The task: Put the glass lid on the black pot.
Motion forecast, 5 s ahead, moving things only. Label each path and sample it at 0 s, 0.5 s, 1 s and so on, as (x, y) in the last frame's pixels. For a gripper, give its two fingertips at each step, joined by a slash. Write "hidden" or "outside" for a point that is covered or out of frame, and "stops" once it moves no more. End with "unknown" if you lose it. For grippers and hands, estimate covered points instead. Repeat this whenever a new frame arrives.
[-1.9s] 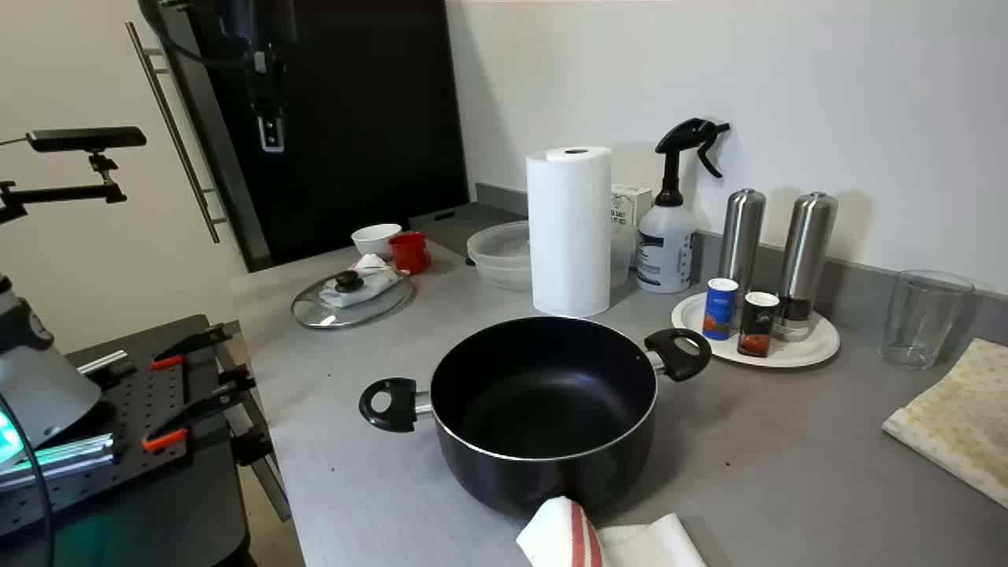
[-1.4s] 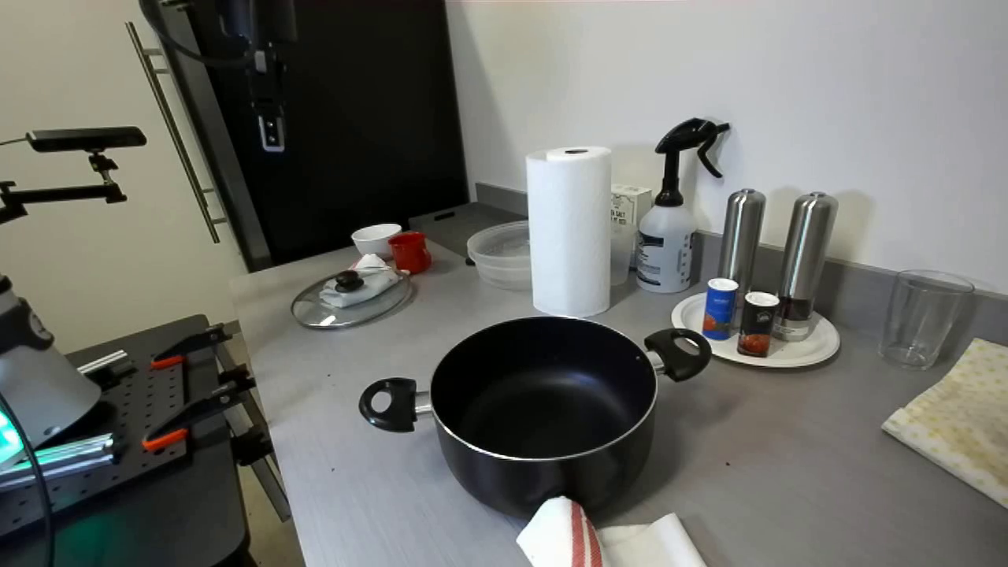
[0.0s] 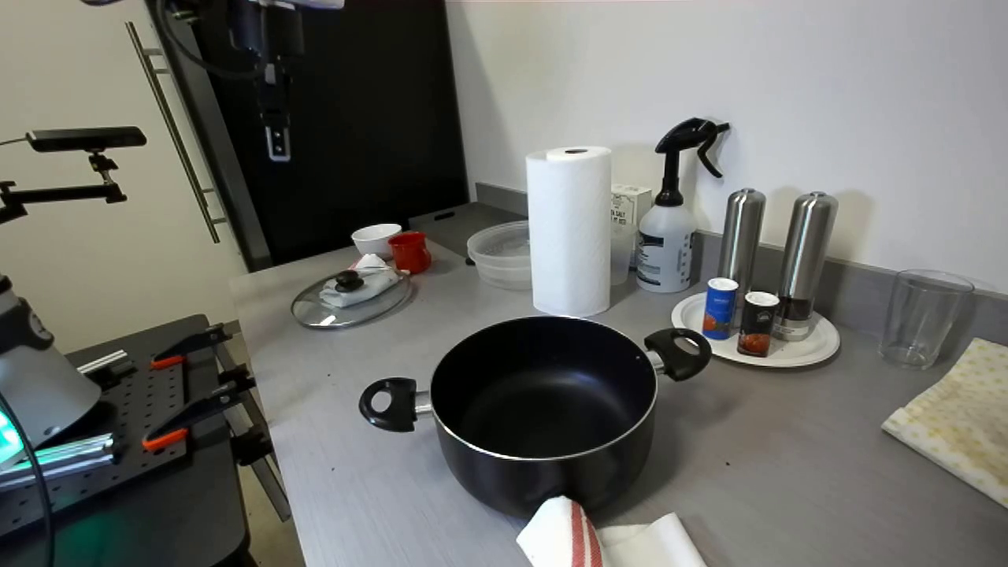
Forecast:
gripper: (283, 161)/(284, 150) (316, 195)/(305, 188) (344, 215)/(321, 213) (360, 236)/(331, 238) (369, 257)/(334, 259) (363, 269)/(323, 271) (359, 277)/(317, 279) (368, 279)/(326, 281) (366, 285)/(329, 286) (356, 289)/(342, 290) (356, 288)/(338, 289)

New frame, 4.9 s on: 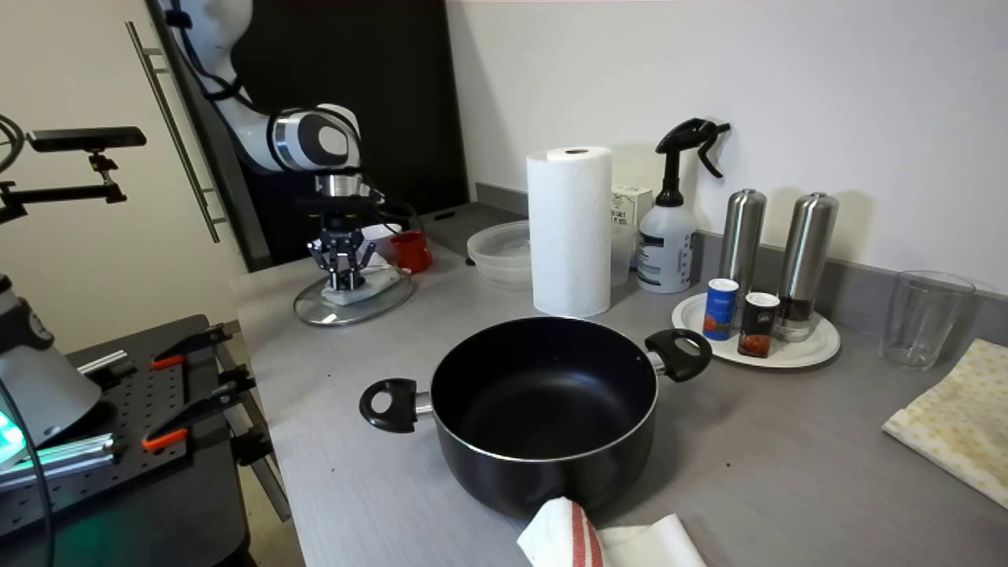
glass lid with black knob: (354, 294) (353, 294) (351, 293) (348, 290) (343, 287) (327, 261) (343, 236) (386, 221) (419, 217) (440, 231) (461, 246)
gripper: (355, 289)/(340, 290) (362, 281)/(325, 283) (363, 277)/(327, 279) (360, 278)/(337, 279) (354, 272)/(332, 273) (335, 245)/(312, 248) (349, 217)/(327, 222) (388, 194)/(368, 199) (420, 195)/(402, 199) (437, 209)/(424, 207) (447, 226)/(441, 215)

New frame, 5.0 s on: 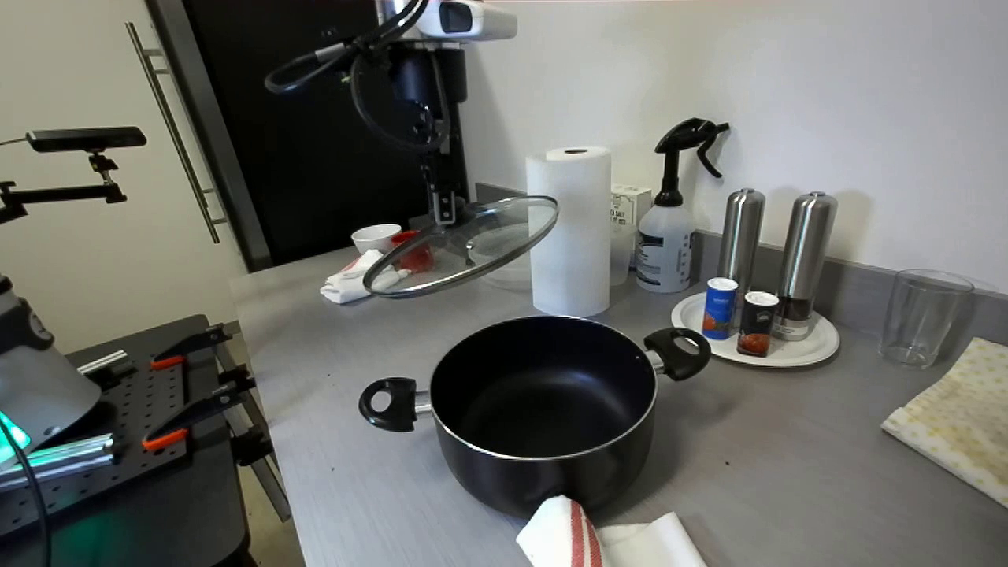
glass lid with black knob: (461, 246) (482, 265) (499, 283) (515, 301) (530, 319) (537, 334) (543, 350) (543, 366) (543, 370) stops
gripper: (447, 226)/(441, 215) (463, 245)/(463, 227) (482, 262)/(486, 239) (495, 283)/(503, 255) (508, 302)/(518, 272) (519, 312)/(530, 283) (525, 330)/(537, 301) (523, 345)/(537, 317) (523, 348)/(536, 321) (522, 346)/(534, 320) (520, 354)/(533, 328)

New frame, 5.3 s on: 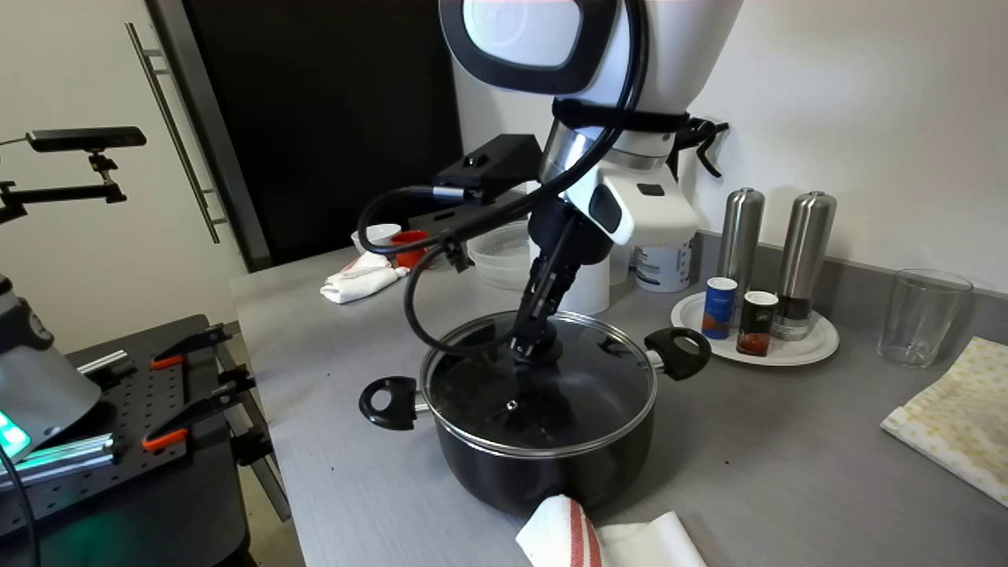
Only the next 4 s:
glass lid with black knob: (539, 380) (542, 379) (547, 375) (549, 376) (552, 376) (566, 375) (571, 374) stops
black two-handled pot: (542, 409) (542, 409) (545, 408) (547, 408) (551, 407) (564, 404) (570, 401) stops
gripper: (519, 358)/(532, 331) (522, 356)/(536, 329) (527, 352)/(540, 326) (529, 352)/(542, 327) (531, 353)/(544, 328) (546, 353)/(557, 327) (554, 352)/(563, 326) (558, 352)/(572, 310) (559, 351)/(574, 305)

